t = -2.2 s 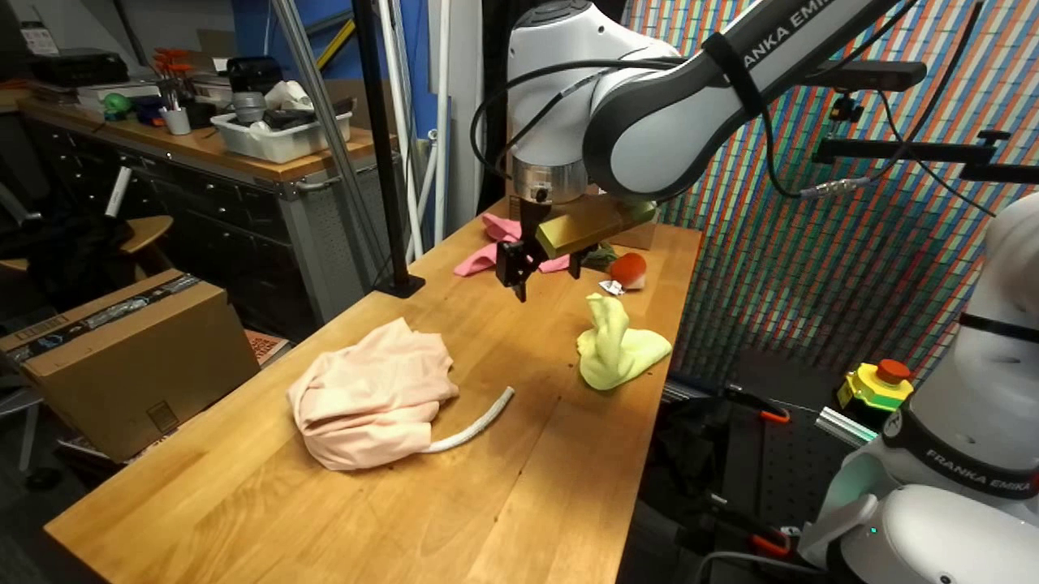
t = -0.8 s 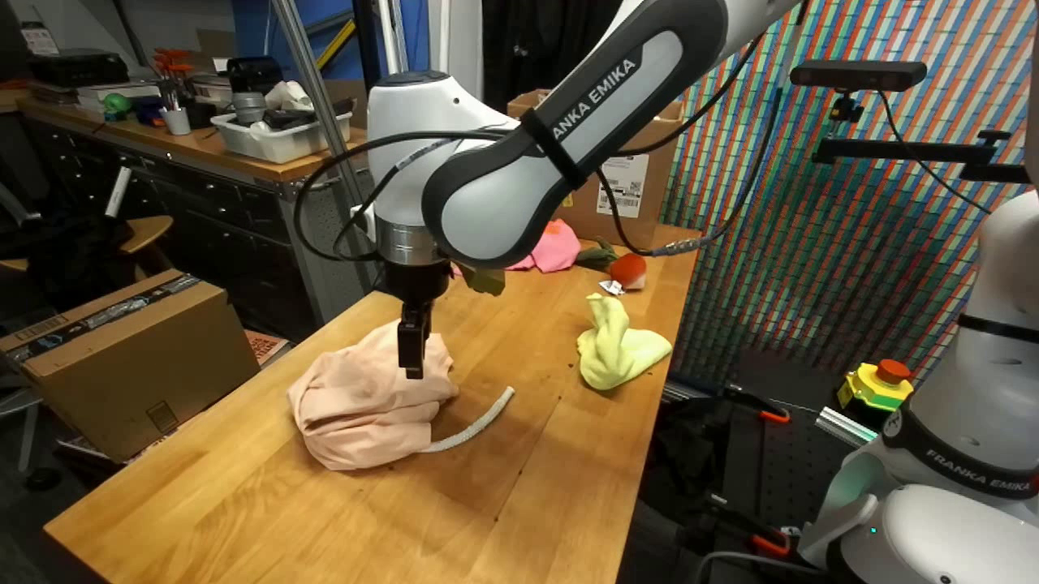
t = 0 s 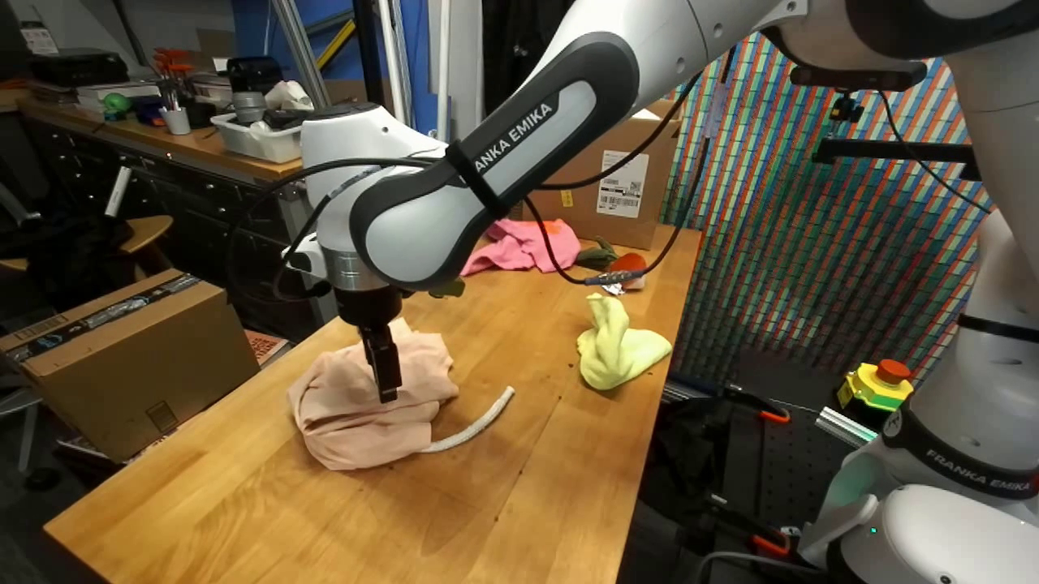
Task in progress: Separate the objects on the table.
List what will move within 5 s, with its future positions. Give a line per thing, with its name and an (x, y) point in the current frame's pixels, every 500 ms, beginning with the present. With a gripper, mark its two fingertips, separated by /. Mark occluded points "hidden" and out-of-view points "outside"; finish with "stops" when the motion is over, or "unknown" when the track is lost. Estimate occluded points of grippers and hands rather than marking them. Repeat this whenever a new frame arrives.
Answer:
peach cloth: (372, 396) (372, 396) (372, 397) (372, 397) (369, 396) (360, 370) (351, 344) (380, 323) (409, 302) (442, 303) (456, 314)
gripper: (374, 356)/(389, 396) (353, 363)/(363, 405) (354, 378)/(361, 415) (355, 396)/(356, 408) (351, 392)/(351, 396) (322, 328)/(321, 331) (352, 259)/(349, 262) (386, 224)/(383, 227) (420, 221)/(417, 224) (453, 224)/(450, 227) (473, 240)/(470, 242)

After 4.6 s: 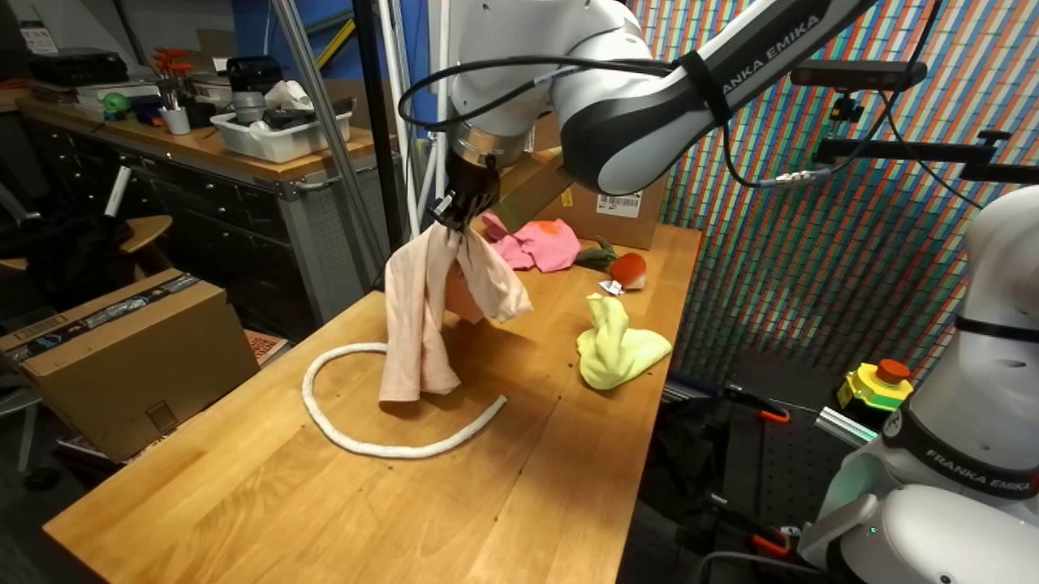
peach cloth: (448, 303) (458, 318) (459, 347) (460, 352) stops
gripper: (458, 226)/(456, 228) (474, 246)/(471, 248) (481, 291)/(478, 294) (496, 315)/(493, 318) (503, 310)/(490, 323) (506, 282)/(471, 313) (481, 278)/(439, 311) (441, 307)/(397, 338) (417, 349)/(377, 387) (422, 326)/(393, 371) (407, 309)/(387, 354)

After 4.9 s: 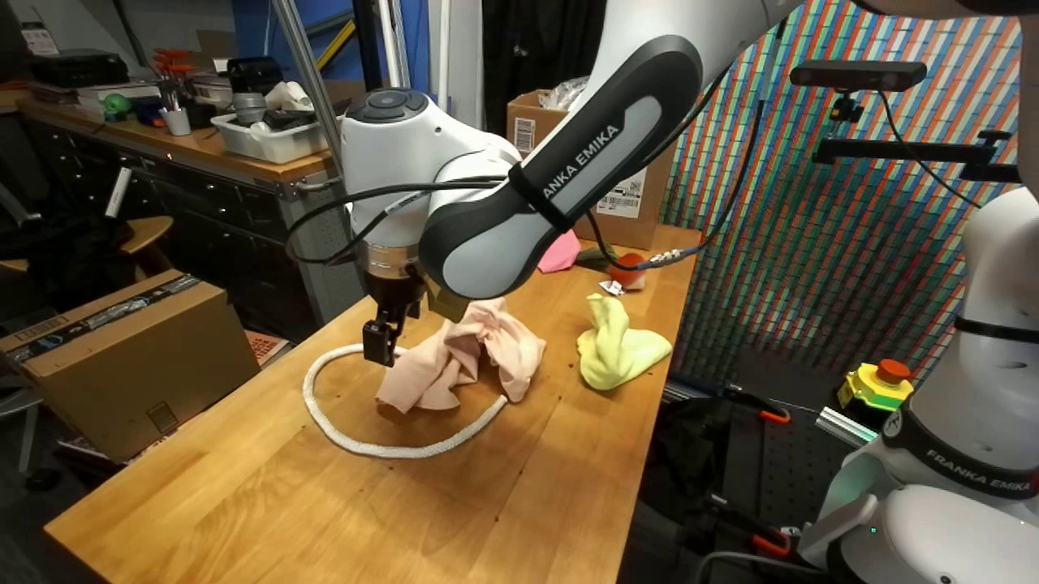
gripper: (410, 315)/(387, 360) (404, 294)/(391, 336) (383, 302)/(372, 343) (370, 315)/(359, 354) (378, 324)/(371, 361) (381, 330)/(377, 366) stops

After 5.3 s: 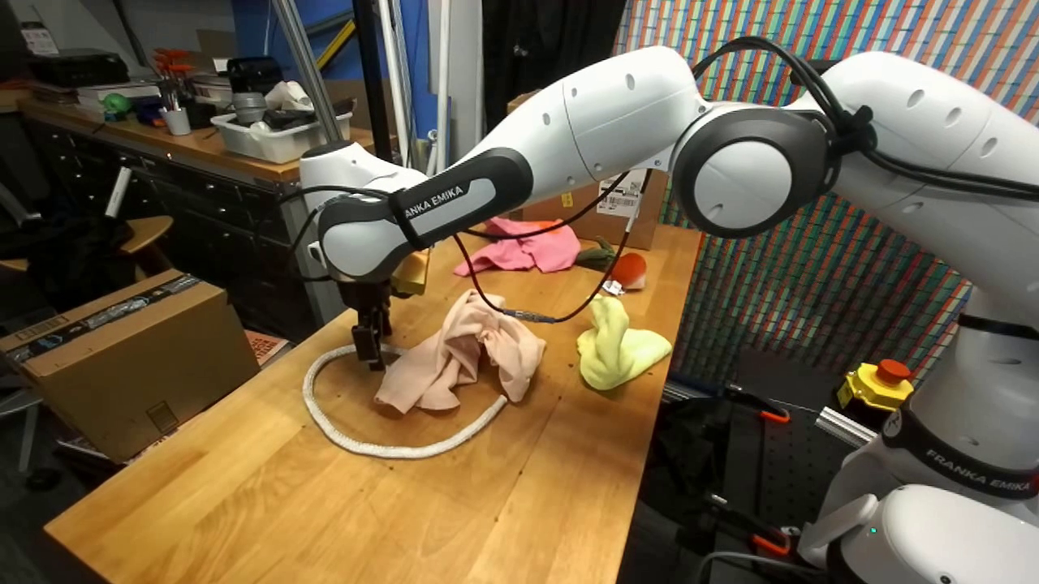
gripper: (387, 333)/(380, 365) (385, 338)/(381, 355) (382, 344)/(381, 348) (368, 345)/(366, 351) (342, 348)/(340, 355) (344, 350)/(342, 357) (367, 327)/(361, 352) (378, 315)/(367, 353) (385, 317)/(373, 354) (389, 326)/(377, 362) (391, 335)/(379, 371)

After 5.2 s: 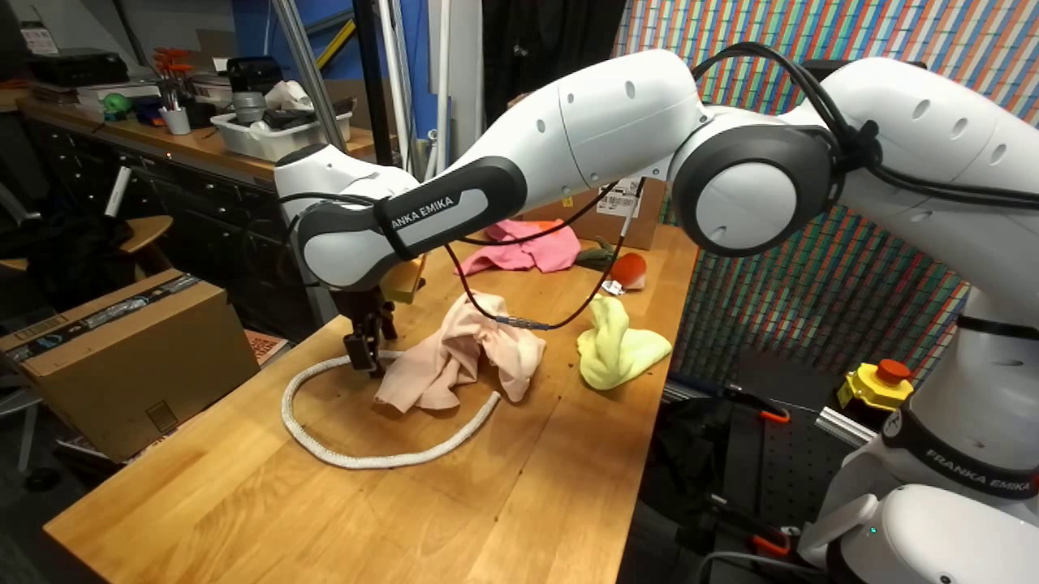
white rope: (383, 412) (383, 413) (383, 413) (382, 414) (377, 415) (364, 416) (349, 422) (347, 430) (357, 440) (381, 452) (384, 464)
gripper: (392, 336)/(380, 372) (387, 347)/(380, 366) (384, 354)/(382, 359) (383, 354)/(381, 360) (370, 355)/(368, 361) (344, 352)/(342, 359) (321, 366)/(319, 373) (304, 386)/(302, 395) (342, 394)/(339, 403) (387, 402)/(383, 410) (389, 420)/(383, 426)

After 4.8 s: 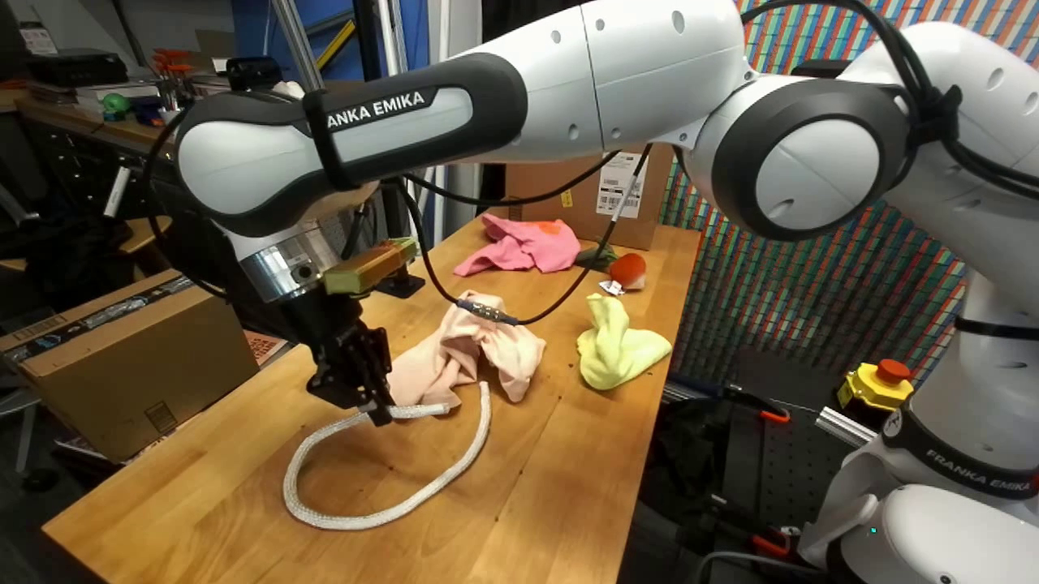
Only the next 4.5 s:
white rope: (388, 457) (380, 473) (375, 482) (384, 489) (387, 492) (389, 493) (411, 503) (431, 518) (423, 537) (419, 547)
gripper: (392, 410)/(388, 417) (379, 437)/(372, 442) (373, 451)/(365, 455) (410, 468)/(403, 474) (416, 462)/(412, 470) (406, 452)/(402, 461) (441, 463)/(438, 473) (458, 492)/(454, 503) (440, 530)/(433, 539) (434, 546)/(427, 556)

